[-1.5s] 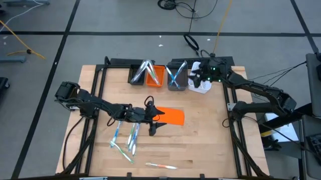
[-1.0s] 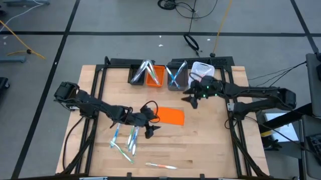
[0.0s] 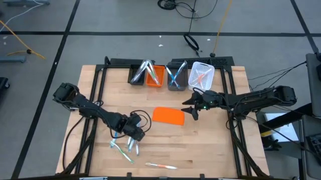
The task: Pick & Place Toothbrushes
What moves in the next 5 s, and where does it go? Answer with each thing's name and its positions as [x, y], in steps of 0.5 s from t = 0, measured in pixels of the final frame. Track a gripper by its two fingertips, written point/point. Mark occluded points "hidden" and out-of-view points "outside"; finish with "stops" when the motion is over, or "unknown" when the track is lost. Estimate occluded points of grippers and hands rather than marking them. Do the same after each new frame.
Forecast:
grey and white wrapped toothbrush: [136, 141] [137, 141] [138, 142] [139, 142] [142, 139] [154, 128] [163, 118] stops
robot's left gripper: [136, 125]/[142, 131] [137, 124]/[143, 130] [135, 129]/[141, 134] [137, 129]/[139, 131] [140, 130]/[140, 130] [156, 126]/[156, 126] [162, 115]/[162, 115] [165, 110]/[165, 110] stops
robot's right gripper: [181, 109]/[182, 104] [181, 108]/[182, 103] [181, 108]/[182, 103] [181, 108]/[182, 103] [181, 108]/[182, 103] [180, 112]/[180, 106] [180, 115]/[180, 109] [175, 117]/[174, 110] [166, 119]/[166, 112] [166, 122]/[165, 115] [166, 126]/[165, 118]

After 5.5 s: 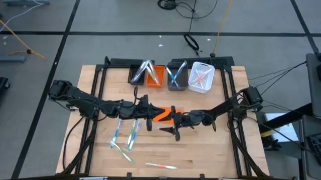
grey and white wrapped toothbrush: [164, 117] [163, 118] [162, 118] [161, 119] [162, 114] [165, 107] [163, 106] [164, 105] [163, 102] [156, 91] [145, 73]
robot's left gripper: [165, 111]/[165, 111] [165, 112]/[165, 112] [165, 111]/[165, 111] [165, 112]/[165, 112] [161, 117]/[161, 117] [160, 114]/[160, 115] [160, 107]/[161, 114] [163, 105]/[165, 113] [163, 110]/[163, 110] [154, 101]/[154, 101] [144, 86]/[144, 86]
robot's right gripper: [159, 128]/[159, 121] [160, 129]/[160, 122] [160, 126]/[160, 125] [160, 125]/[160, 125] [165, 110]/[165, 110] [170, 101]/[170, 101] [169, 102]/[169, 102] [169, 102]/[169, 102] [169, 102]/[169, 102] [169, 106]/[169, 102] [169, 117]/[169, 112]

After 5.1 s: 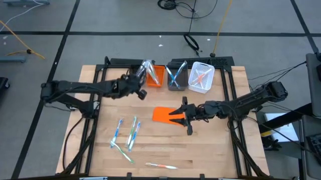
robot's left gripper: [142, 84]/[143, 84] [137, 80]/[137, 80] [136, 77]/[136, 78] [135, 79]/[135, 79] [134, 79]/[135, 80] [131, 77]/[136, 80] [129, 85]/[134, 88] [123, 104]/[127, 108] [119, 121]/[123, 125] [115, 128]/[119, 131] [113, 130]/[118, 133]

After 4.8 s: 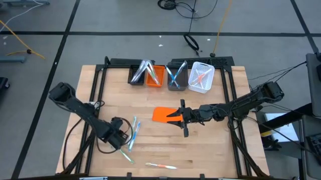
blue wrapped toothbrush: [116, 134] [116, 134] [117, 133] [129, 123] [142, 115] [153, 114] [161, 112] [164, 112] stops
robot's left gripper: [114, 129]/[118, 132] [113, 131]/[118, 133] [115, 130]/[116, 130] [127, 120]/[127, 121] [145, 113]/[145, 114] [157, 112]/[157, 113] [164, 115]/[164, 115] [166, 113]/[166, 113] [167, 113]/[167, 113] [166, 111]/[167, 115] [164, 109]/[167, 120]
robot's right gripper: [167, 121]/[167, 116] [167, 121]/[167, 117] [167, 121]/[167, 117] [167, 122]/[167, 117] [167, 122]/[167, 117] [167, 120]/[166, 115] [166, 117]/[166, 109] [166, 116]/[166, 109] [166, 111]/[166, 111] stops

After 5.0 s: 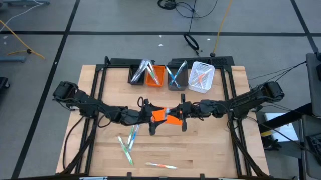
blue wrapped toothbrush: [166, 113] [169, 107] [174, 84] [178, 79] [182, 74] [185, 71] stops
robot's left gripper: [164, 109]/[167, 120] [162, 111]/[165, 121] [162, 111]/[165, 121] [162, 111]/[165, 120] [162, 111]/[165, 120] [162, 111]/[165, 120] [162, 111]/[165, 120] [162, 111]/[165, 120] [159, 112]/[162, 121] [146, 119]/[151, 126] [138, 123]/[144, 129]
robot's right gripper: [166, 112]/[166, 112] [169, 105]/[169, 105] [174, 83]/[174, 83] [182, 69]/[182, 69] [184, 68]/[184, 68] [185, 70]/[185, 70] [184, 71]/[186, 70] [186, 71]/[191, 68] [180, 77]/[185, 74] [174, 94]/[176, 89] [171, 107]/[173, 101]

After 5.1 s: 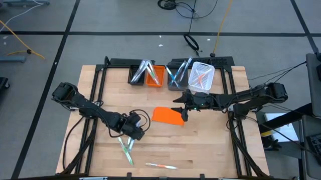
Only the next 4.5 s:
blue wrapped toothbrush: [134, 137] [134, 137] [132, 136] [136, 133] [150, 125] [158, 117] [160, 112] stops
robot's left gripper: [136, 123]/[142, 129] [135, 128]/[141, 134] [136, 130]/[137, 130] [142, 127]/[142, 127] [155, 121]/[155, 122] [162, 115]/[163, 115] [164, 109]/[164, 109] stops
robot's right gripper: [171, 108]/[173, 101] [171, 108]/[172, 102] [171, 109]/[172, 102] [171, 109]/[172, 102] [171, 109]/[172, 102] [170, 108]/[171, 101] [169, 109]/[169, 102] [166, 109]/[166, 101] [163, 109]/[163, 104] [163, 108]/[163, 107]

